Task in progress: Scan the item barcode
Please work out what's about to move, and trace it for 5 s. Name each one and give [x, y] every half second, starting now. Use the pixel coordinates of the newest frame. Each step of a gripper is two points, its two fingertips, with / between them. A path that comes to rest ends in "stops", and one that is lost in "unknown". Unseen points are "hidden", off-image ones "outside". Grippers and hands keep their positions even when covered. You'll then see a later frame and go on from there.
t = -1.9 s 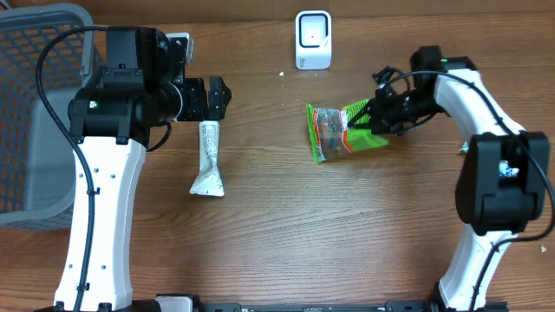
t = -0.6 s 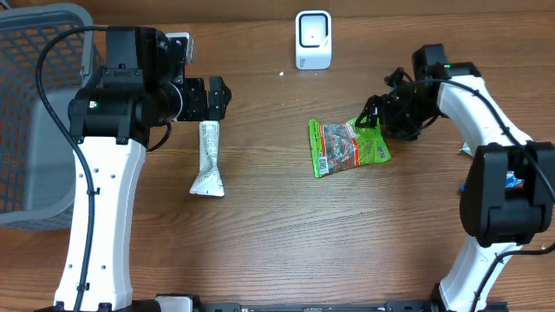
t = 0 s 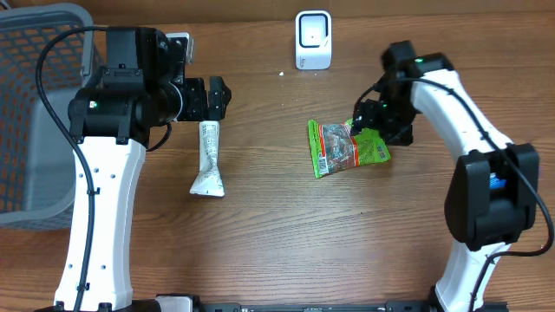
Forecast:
green snack bag: [346, 147] [345, 147] [345, 148] [343, 151] [342, 154] [340, 155] [339, 157] [341, 149] [351, 103] [361, 88] hidden
robot's right gripper: [351, 136]/[384, 143] [335, 147]/[368, 153] [348, 149]/[351, 149] [344, 153]/[344, 153] [350, 144]/[385, 141] [338, 157]/[370, 148] [337, 163]/[343, 162] [345, 159]/[346, 159] [362, 116]/[362, 116] [372, 89]/[372, 89] outside

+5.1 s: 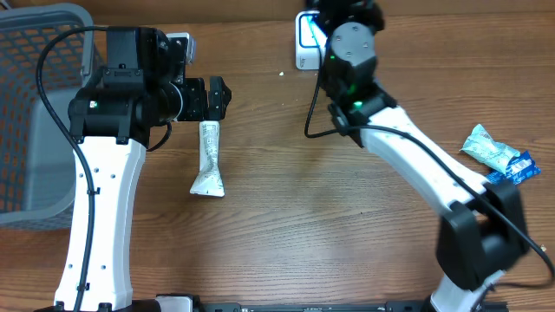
green snack bag: hidden [295, 19] [308, 16] [306, 9] [294, 32] [293, 71] [358, 91] [423, 110] [471, 124] stops
light teal packet: [490, 149] [490, 149] [490, 149] [490, 149] [490, 149] [490, 149] hidden hidden hidden [501, 157] [501, 157]
robot's right gripper: outside [311, 16]/[311, 16] [322, 14]/[322, 14] [321, 3]/[321, 2] [318, 34]/[318, 34] [324, 82]/[324, 82] [463, 111]/[464, 112] [446, 99]/[475, 125] [312, 92]/[341, 101] [227, 129]/[255, 128] [209, 155]/[233, 149]

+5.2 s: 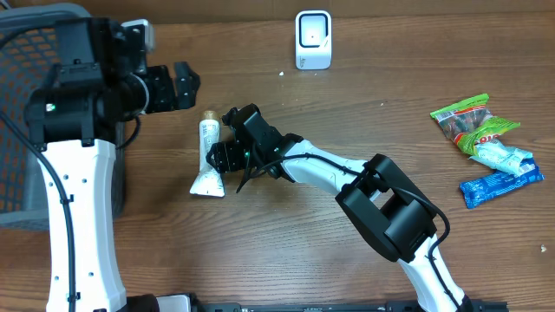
white tube with gold cap: [208, 156] [222, 154] [236, 151] [269, 141] [306, 129] [336, 120] [336, 121] [341, 105] [357, 67] [358, 57] [376, 28]
robot's right gripper: [210, 158]/[233, 153] [215, 154]/[231, 150] [227, 155]/[228, 154] [313, 96]/[314, 96] [335, 117]/[335, 117] [327, 122]/[351, 119] [330, 127]/[344, 124] [339, 123]/[340, 123] [355, 76]/[356, 76] [357, 65]/[358, 65] [373, 34]/[375, 33]

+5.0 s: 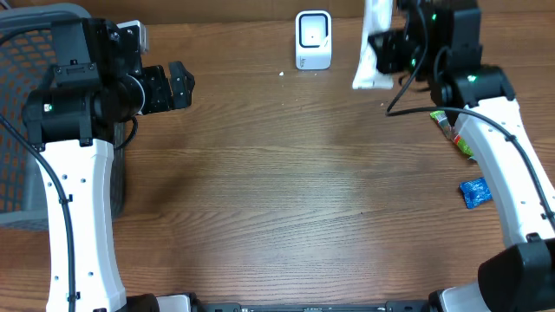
white tube with gold cap: [376, 28] [338, 4] [330, 12] [331, 27] [327, 23] [331, 25] [336, 27] [314, 35] [301, 63] [294, 98] [383, 128]
robot's right gripper: [373, 34]/[375, 33] outside [334, 12]/[335, 11] [339, 32]/[339, 31] [335, 30]/[336, 29] [346, 31]/[346, 31] [343, 34]/[344, 34] [322, 41]/[323, 40] [312, 63]/[313, 62] [308, 126]/[309, 125] [399, 113]/[401, 113]

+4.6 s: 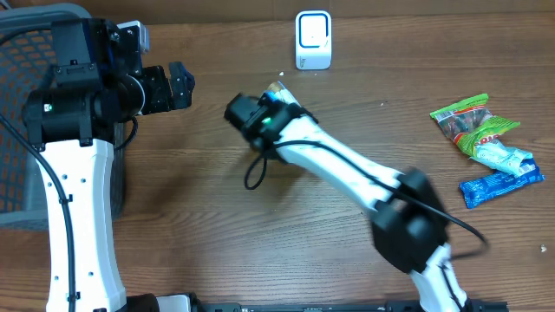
green snack bag: [471, 124] [471, 124] [471, 124] [465, 120] [458, 115] [452, 111] stops
white tube with gold cap: [293, 106] [406, 134] [519, 162] [506, 154] [493, 146] [480, 139] stops
robot's left gripper: [143, 91]/[191, 82] [143, 91]/[191, 82] [143, 91]/[191, 82] [143, 91]/[191, 82] [143, 91]/[191, 82] [143, 91]/[190, 82] [142, 91]/[190, 82] [142, 91]/[190, 82] [142, 91]/[190, 82] [141, 94]/[190, 85] [149, 125]/[196, 123]
robot's right gripper: [308, 127]/[309, 126] [437, 113]/[439, 113] [519, 153]/[522, 156] [470, 120]/[505, 148] [450, 101]/[492, 120] [438, 90]/[493, 93] [423, 154]/[475, 146] [400, 180]/[444, 174] stops

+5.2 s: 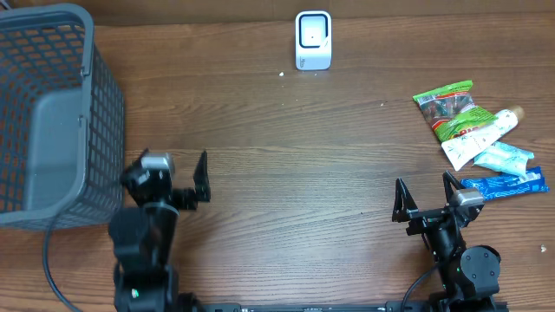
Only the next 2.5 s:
robot's left gripper: [154, 152]/[202, 154] [165, 181]/[212, 187] stops

